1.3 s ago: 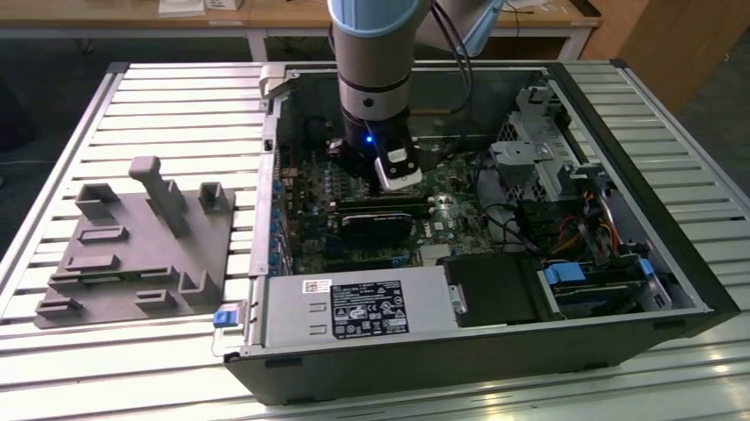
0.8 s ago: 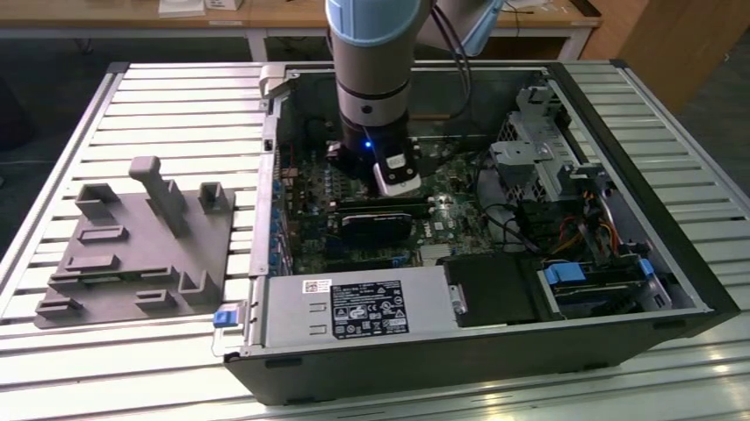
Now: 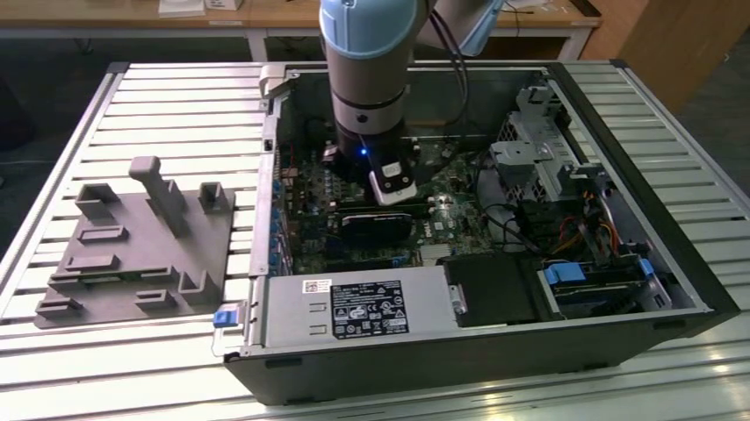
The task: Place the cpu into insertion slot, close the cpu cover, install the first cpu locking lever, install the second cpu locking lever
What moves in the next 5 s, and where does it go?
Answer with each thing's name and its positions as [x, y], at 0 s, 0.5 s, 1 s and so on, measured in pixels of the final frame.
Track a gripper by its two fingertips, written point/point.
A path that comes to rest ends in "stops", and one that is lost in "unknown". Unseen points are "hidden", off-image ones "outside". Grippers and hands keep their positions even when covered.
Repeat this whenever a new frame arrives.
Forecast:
gripper: [371, 200]/[370, 200] [368, 201]/[368, 201] [365, 201]/[365, 200] [363, 200]/[362, 199] [361, 199]/[361, 199] [359, 200]/[359, 199] [358, 201]/[358, 201] [358, 200]/[358, 200] [358, 195]/[358, 195] [359, 190]/[359, 190] [364, 194]/[363, 194]

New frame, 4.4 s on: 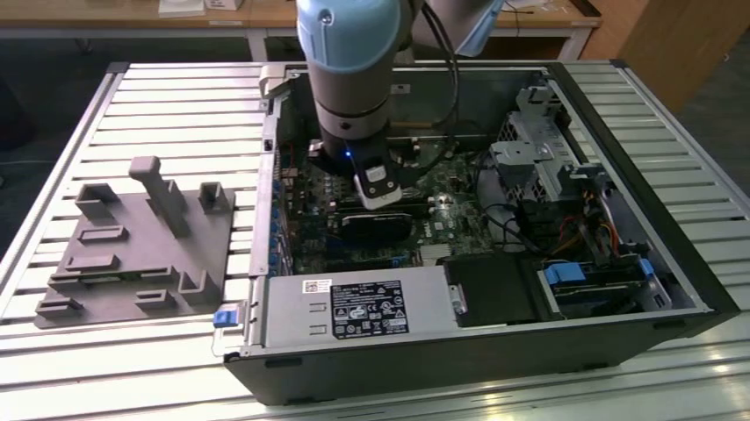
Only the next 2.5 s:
gripper: [359, 191]/[358, 191] [363, 193]/[362, 193] [369, 197]/[369, 197] [375, 194]/[375, 194] [379, 187]/[379, 187] [384, 181]/[383, 181]

